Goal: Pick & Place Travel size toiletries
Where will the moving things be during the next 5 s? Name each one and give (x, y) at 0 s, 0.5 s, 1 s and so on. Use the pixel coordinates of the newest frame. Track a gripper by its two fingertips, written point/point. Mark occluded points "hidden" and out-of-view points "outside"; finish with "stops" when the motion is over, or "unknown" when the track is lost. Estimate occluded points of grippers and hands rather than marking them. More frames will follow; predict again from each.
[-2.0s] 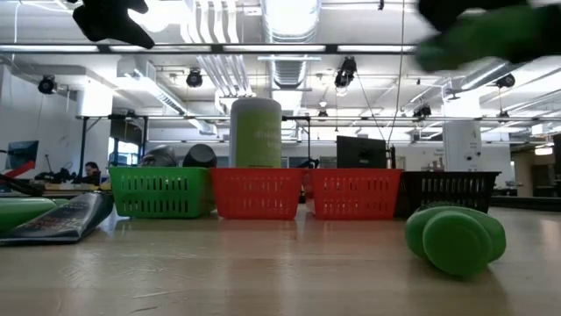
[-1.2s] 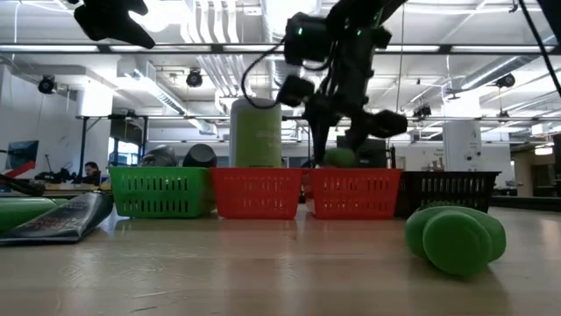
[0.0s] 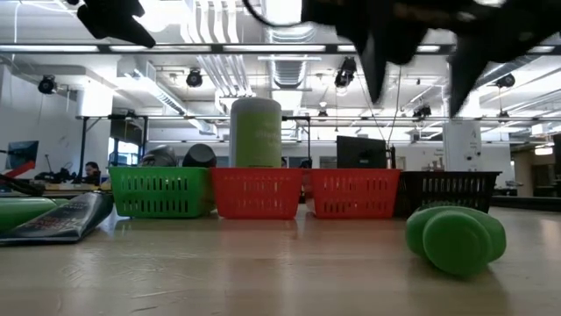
green travel bottle: (455, 237) (449, 236) (430, 233) (451, 227) (418, 203) (386, 180) (360, 165) (361, 187) (361, 200) stops
robot's left gripper: (152, 42)/(144, 13) (149, 45)/(134, 20) (145, 48)/(127, 25) (146, 48)/(129, 26) (154, 45)/(143, 21) (142, 59)/(139, 33) (141, 60)/(137, 34) (84, 97)/(73, 74) (41, 138)/(48, 99) outside/(24, 159) outside
robot's right gripper: (381, 103)/(452, 117) (367, 191)/(477, 201) (391, 223)/(496, 232) (421, 235)/(463, 238) (364, 107)/(383, 110) (344, 147)/(361, 150) (344, 165)/(370, 169) (324, 136)/(364, 148) (373, 120)/(409, 122) (379, 118)/(403, 118) (386, 121)/(404, 120)

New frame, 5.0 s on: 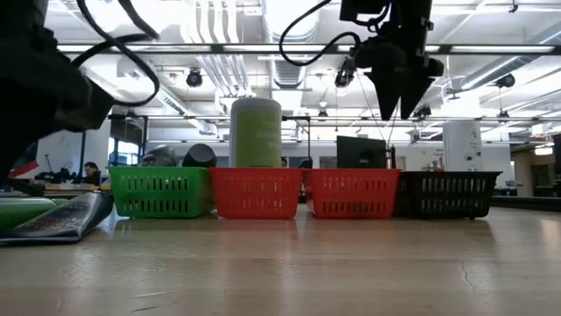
green travel bottle: (23, 214) (84, 152) (145, 90) (216, 34) (256, 34) (264, 45) (270, 43) (280, 50) (291, 58) (318, 115) (343, 160)
robot's left gripper: outside outside (77, 112)/(97, 99) (233, 77)/(247, 59) (250, 54)/(255, 44) (260, 71)/(263, 65) (266, 59)/(270, 51) (271, 53)/(275, 45) (266, 53)/(274, 33) (220, 60)/(231, 35) (211, 55)/(226, 28)
robot's right gripper: (386, 121)/(404, 120) (390, 124)/(406, 123) (390, 102)/(407, 105) (397, 81)/(417, 89) (318, 13)/(333, 44) (285, 7)/(306, 44) (273, 13)/(295, 48) (274, 24)/(290, 48) (291, 44)/(299, 55) (340, 113)/(347, 121) (333, 143)/(342, 152)

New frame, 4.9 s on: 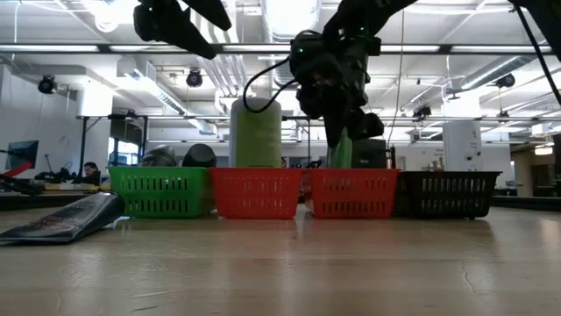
green travel bottle: (342, 204) (342, 204) (342, 204) (342, 204) (342, 204) (336, 203) (328, 203) stops
green travel bottle: (361, 200) (361, 200) (361, 200) (361, 200) (361, 200) (355, 200) (347, 200) stops
green travel bottle: (339, 162) (362, 167) (372, 175) (371, 174) (365, 172) (351, 166) (322, 154) (325, 164) (329, 184) stops
green plastic basket: (162, 192) (162, 192) (162, 192) (162, 192) (162, 192) (158, 192) (151, 192) stops
red plastic basket: (257, 193) (257, 193) (257, 193) (257, 193) (257, 193) (252, 193) (244, 193) stops
red plastic basket: (351, 193) (352, 193) (352, 193) (352, 193) (352, 193) (346, 193) (337, 193) stops
robot's left gripper: (212, 54)/(227, 27) (210, 58)/(224, 32) (206, 62)/(219, 39) (205, 62)/(217, 39) (204, 63)/(215, 42) (204, 63)/(215, 43) (204, 64)/(215, 42) (205, 63)/(214, 43) (191, 73)/(196, 54) (70, 132)/(106, 113) (72, 183)/(134, 163)
robot's right gripper: (333, 147)/(341, 154) (333, 146)/(342, 153) (404, 121)/(409, 131) (393, 152)/(404, 161) (378, 148)/(386, 156) (354, 138)/(361, 144) (336, 133)/(343, 137) (334, 145)/(344, 147) (333, 143)/(359, 151) (330, 109)/(360, 122) (342, 113)/(363, 121)

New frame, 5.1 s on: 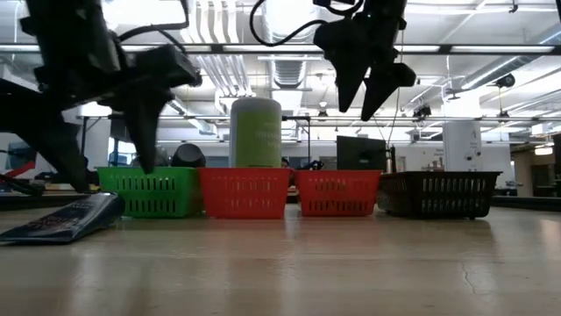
robot's left gripper: (83, 187)/(146, 169) (75, 198)/(134, 194) (88, 205)/(131, 203) (100, 205)/(125, 204) (101, 205)/(126, 204) (100, 205)/(126, 203) (102, 204)/(128, 203) stops
robot's right gripper: (343, 113)/(364, 121) (354, 117)/(368, 123) (354, 101)/(368, 109) (378, 17)/(386, 25) outside (370, 47)/(373, 47) (416, 75)/(421, 75) (402, 73)/(408, 74) (401, 38)/(409, 34) (459, 22)/(473, 16) (484, 50)/(497, 45)

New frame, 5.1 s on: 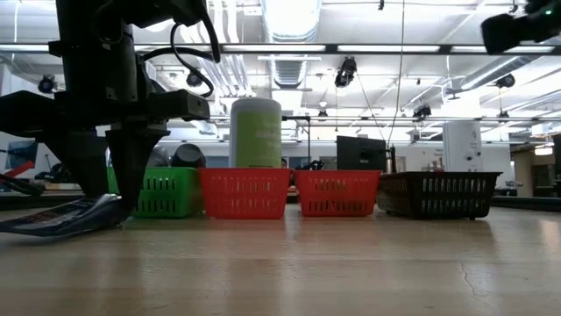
robot's right gripper: (493, 44)/(508, 40) (508, 65)/(518, 61) (529, 80)/(535, 77) outside (542, 136)/(551, 131) (494, 110)/(507, 113) (494, 106)/(511, 112) (537, 105)/outside (547, 105)/outside (531, 107)/(544, 110) (521, 103)/(529, 102)

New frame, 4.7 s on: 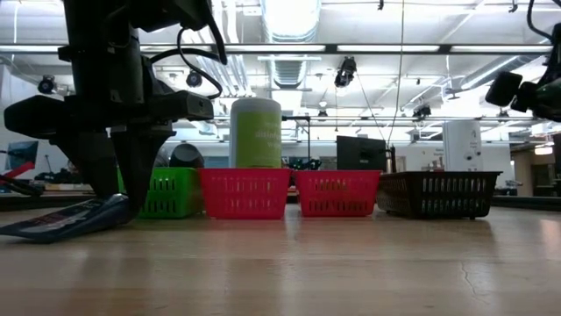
dark squeeze tube: (74, 219) (76, 218) (84, 210) (135, 160) (204, 131) (229, 165) (236, 184) (238, 189) (240, 193) stops
robot's left gripper: (115, 202)/(138, 201) (115, 202)/(138, 201) (120, 202)/(143, 201) (149, 156)/(171, 150) (204, 121)/(219, 115) (231, 132)/(244, 127) (234, 134)/(244, 130) (65, 75)/(119, 68) outside outside outside
robot's right gripper: (526, 107)/(537, 110) (520, 103)/(526, 102) (519, 103)/(525, 102) (517, 103)/(528, 102) (515, 103)/(530, 102) (513, 103)/(533, 101) (511, 104)/(534, 101) (513, 103)/(531, 102) (516, 103)/(529, 102) stops

